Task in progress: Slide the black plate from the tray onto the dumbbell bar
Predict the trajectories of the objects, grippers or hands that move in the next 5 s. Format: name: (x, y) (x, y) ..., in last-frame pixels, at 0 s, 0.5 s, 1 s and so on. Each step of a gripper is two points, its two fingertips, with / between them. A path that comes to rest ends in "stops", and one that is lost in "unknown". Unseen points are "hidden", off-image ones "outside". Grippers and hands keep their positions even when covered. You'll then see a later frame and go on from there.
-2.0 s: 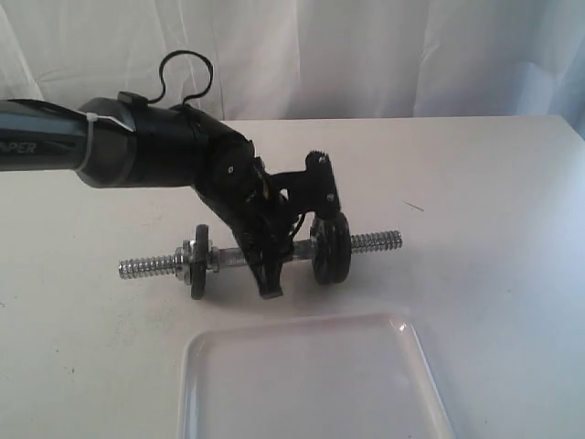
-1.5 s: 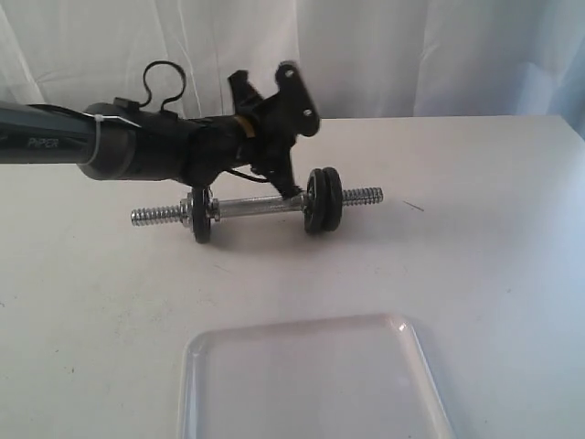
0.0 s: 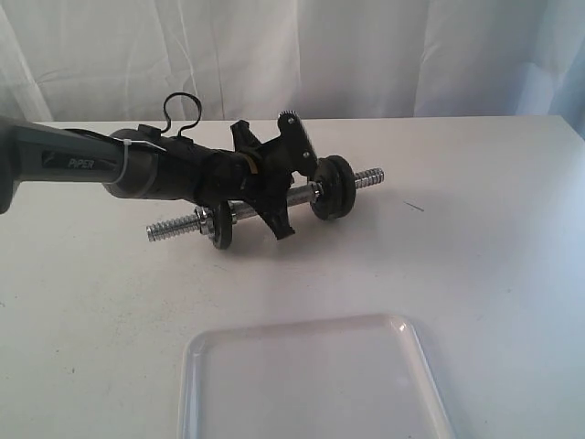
chrome dumbbell bar with plates: (267, 205) (272, 212) (275, 216) (276, 218) (276, 221) stops
black weight plate: (340, 187) (347, 195) (352, 200) stops
robot's left gripper: (291, 187)/(293, 190) (301, 195)/(302, 198) (311, 203)/(312, 206) (312, 207)/(313, 209) (313, 209)/(314, 211) (314, 209)/(315, 211) (316, 205)/(317, 208) (317, 204)/(318, 207) (308, 199)/(309, 202) stops

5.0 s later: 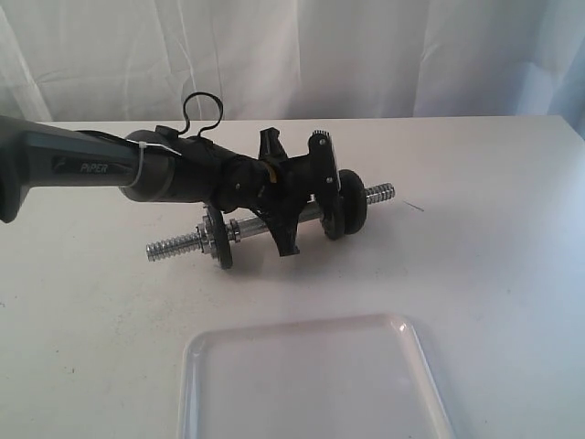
robot's left gripper: (311, 201)/(312, 203) (311, 200)/(312, 203) (311, 199)/(312, 202) (305, 194)/(306, 197) (304, 194)/(305, 197) (306, 185)/(307, 187) (307, 175)/(308, 177) (302, 121)/(304, 124) (259, 103)/(262, 104) (90, 169)/(94, 172) (65, 170)/(69, 172)

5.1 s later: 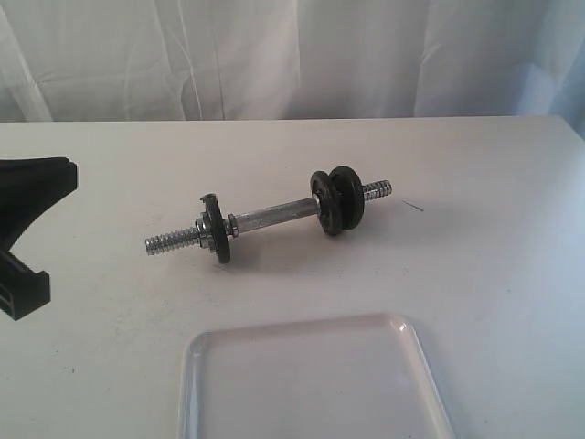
robot's left gripper: (65, 170)/(69, 172) (65, 170)/(69, 172) (64, 169)/(68, 171) (64, 169)/(68, 171) (64, 169)/(68, 171) (13, 293)/(17, 295) outside outside outside stops

